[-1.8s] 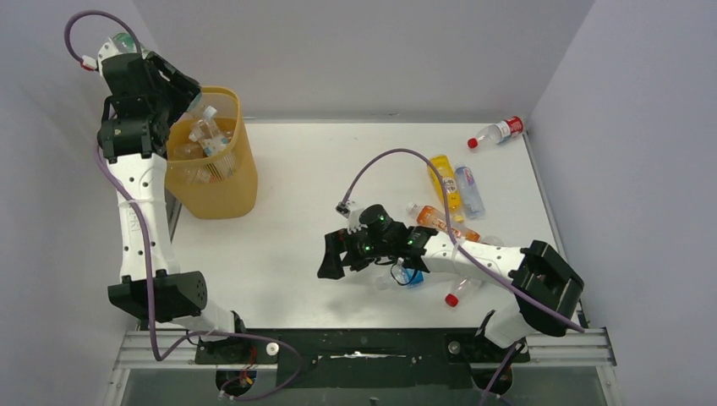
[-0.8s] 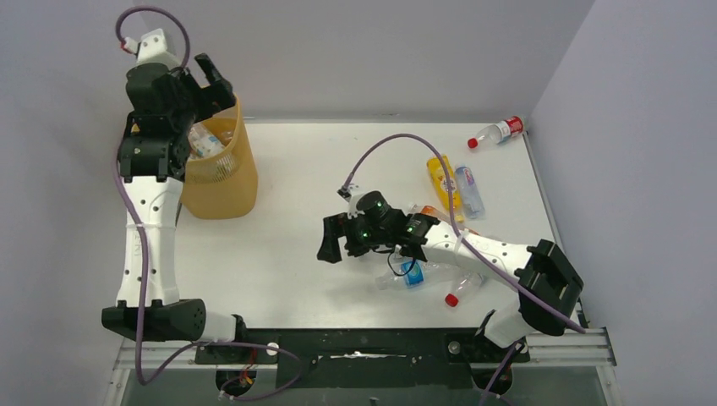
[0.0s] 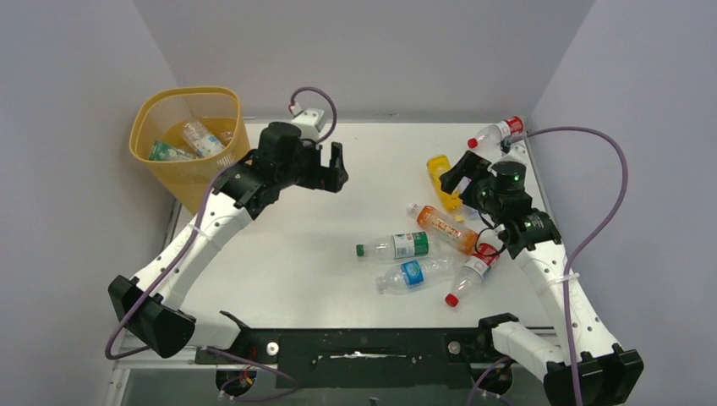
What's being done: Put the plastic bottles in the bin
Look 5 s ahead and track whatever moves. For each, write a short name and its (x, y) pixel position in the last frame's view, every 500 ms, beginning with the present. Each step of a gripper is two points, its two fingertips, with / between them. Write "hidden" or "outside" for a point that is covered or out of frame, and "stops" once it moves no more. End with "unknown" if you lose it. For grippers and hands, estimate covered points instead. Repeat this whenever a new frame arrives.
left gripper: (337, 144)/(345, 179) (362, 187)/(364, 222) (366, 185)/(367, 220) (364, 188)/(366, 222) (358, 186)/(363, 219) (352, 183)/(361, 217) (348, 181)/(359, 215) (347, 179)/(360, 215) stops
right gripper: (444, 183)/(469, 153) (441, 202)/(467, 172) (469, 161)/(496, 135) (477, 133)/(499, 146) (482, 117)/(502, 139) (483, 117)/(502, 139) (483, 120)/(501, 141) (480, 123)/(498, 145) (477, 128)/(494, 148) (469, 135)/(485, 152) (477, 129)/(493, 145)

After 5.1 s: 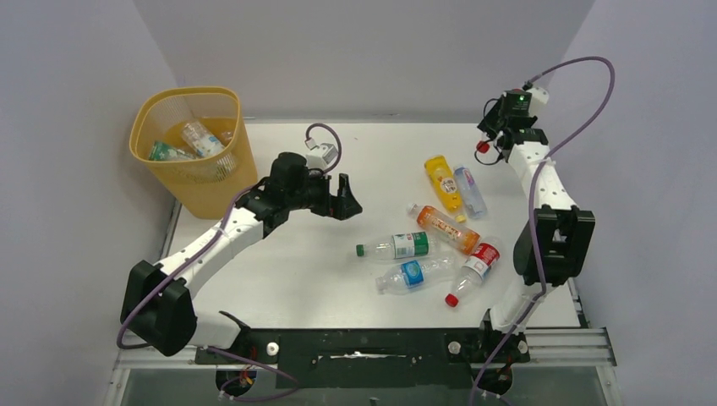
clear bottle with red label and red cap: (501, 126) (450, 157) (414, 179) (408, 188) (401, 195) (374, 206) (354, 215) (351, 218) (350, 219) (322, 184) (287, 138)
left gripper: (344, 174)/(361, 210) (333, 169)/(360, 205) (325, 169)/(359, 205) (320, 164)/(357, 200) (312, 164)/(355, 197) (311, 165)/(352, 196) (312, 167)/(352, 199) (313, 169)/(351, 200) (315, 171)/(350, 202) (289, 141)/(321, 166) (255, 101)/(282, 118)
right gripper: (481, 127)/(496, 142) (434, 175)/(454, 184) (400, 211)/(423, 215) (396, 218)/(419, 222) (391, 225)/(414, 228) (367, 237)/(390, 239) (350, 248)/(374, 246) (347, 250)/(371, 248) (341, 257)/(385, 216) (356, 247)/(389, 201) (377, 231)/(390, 193)

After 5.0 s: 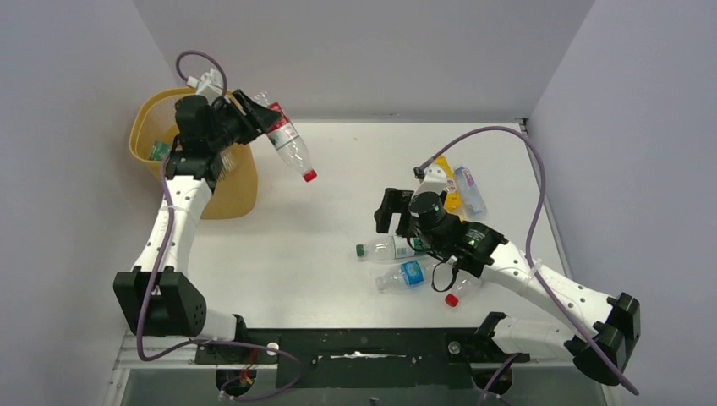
clear bottle with red label and red cap: (285, 136) (235, 110) (186, 84) (178, 88) (200, 111) (208, 119) stops
left gripper: (253, 99)/(280, 116) (209, 80)/(232, 100) (164, 62)/(184, 85) (155, 59)/(177, 85) (168, 62)/(197, 91) (156, 44)/(194, 75) (187, 42)/(229, 74) (258, 65)/(296, 98) (295, 84)/(328, 119) (327, 102)/(355, 139) (330, 112)/(355, 149)
right gripper: (379, 230)/(390, 193) (372, 235)/(382, 198) (366, 240)/(375, 202) (362, 242)/(371, 204) (361, 243)/(369, 205) (359, 245)/(367, 207) (359, 247)/(368, 208) (364, 247)/(373, 208) (376, 239)/(385, 201) (395, 229)/(405, 191) (447, 201)/(465, 174)

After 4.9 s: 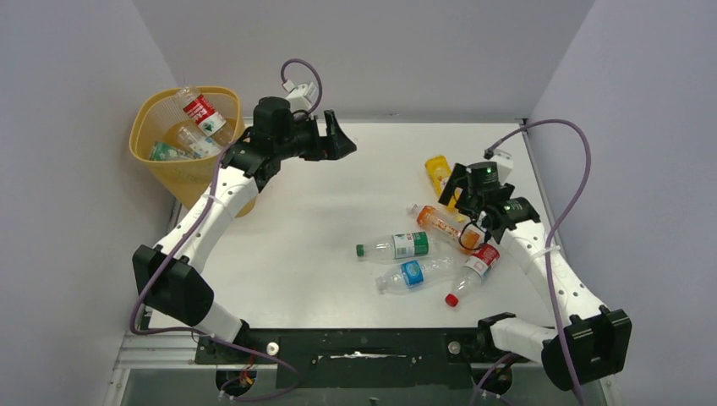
small clear bottle with pale blue label: hidden (469, 192) (469, 192) (469, 190) (472, 186) (474, 184) (477, 183) (483, 180) (485, 176) (482, 171) (481, 168)
right gripper: (443, 202)/(459, 167) (475, 196)/(501, 211) (468, 200)/(501, 217) (464, 202)/(499, 217) (469, 201)/(493, 213) (466, 190)/(498, 205) (463, 184)/(498, 197) (463, 185)/(497, 196) (464, 179)/(497, 194) (463, 165)/(495, 185) (463, 156)/(494, 180)

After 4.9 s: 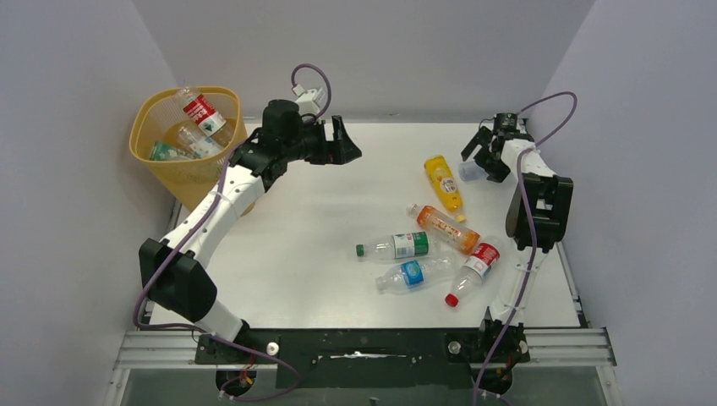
small clear bottle with pale blue label: (481, 168) (482, 170) (486, 174) (485, 165) (453, 152) (411, 152) (375, 161) (353, 166) (345, 169) stops
left gripper: (337, 117)/(361, 155) (337, 117)/(361, 155) (337, 119)/(360, 157) (339, 122)/(364, 161) (339, 122)/(371, 161) (337, 122)/(373, 159) (334, 124)/(372, 158) stops
right gripper: (463, 156)/(494, 179) (465, 159)/(495, 181) (470, 169)/(494, 186) (470, 166)/(490, 179) (439, 169)/(461, 179) (400, 181)/(421, 187) (368, 193)/(389, 196) (346, 199)/(366, 201) (339, 202)/(358, 206) (337, 206)/(366, 207) (337, 208)/(370, 208)

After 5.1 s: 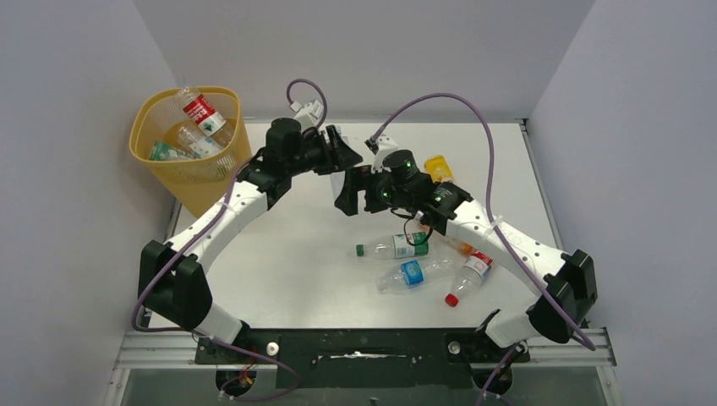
small clear bottle with pale blue label: (342, 164) (272, 133) (217, 121) (184, 120) (213, 124) (223, 120) hidden (223, 120) stops
left gripper: (333, 126)/(362, 158) (254, 85)/(287, 114) (185, 72)/(225, 97) (144, 67)/(187, 91) (151, 67)/(195, 95) (178, 65)/(220, 94) (267, 63)/(305, 97) (311, 94)/(339, 130) (322, 101)/(347, 138) (324, 103)/(349, 140) (328, 107)/(350, 144)
right gripper: (337, 209)/(371, 209) (348, 204)/(382, 207) (347, 209)/(380, 212) (345, 212)/(378, 213) (344, 213)/(376, 214) (356, 207)/(387, 209) (415, 182)/(440, 189) (433, 199)/(467, 208) (437, 202)/(473, 210) (438, 202)/(469, 209) (440, 202)/(465, 208)

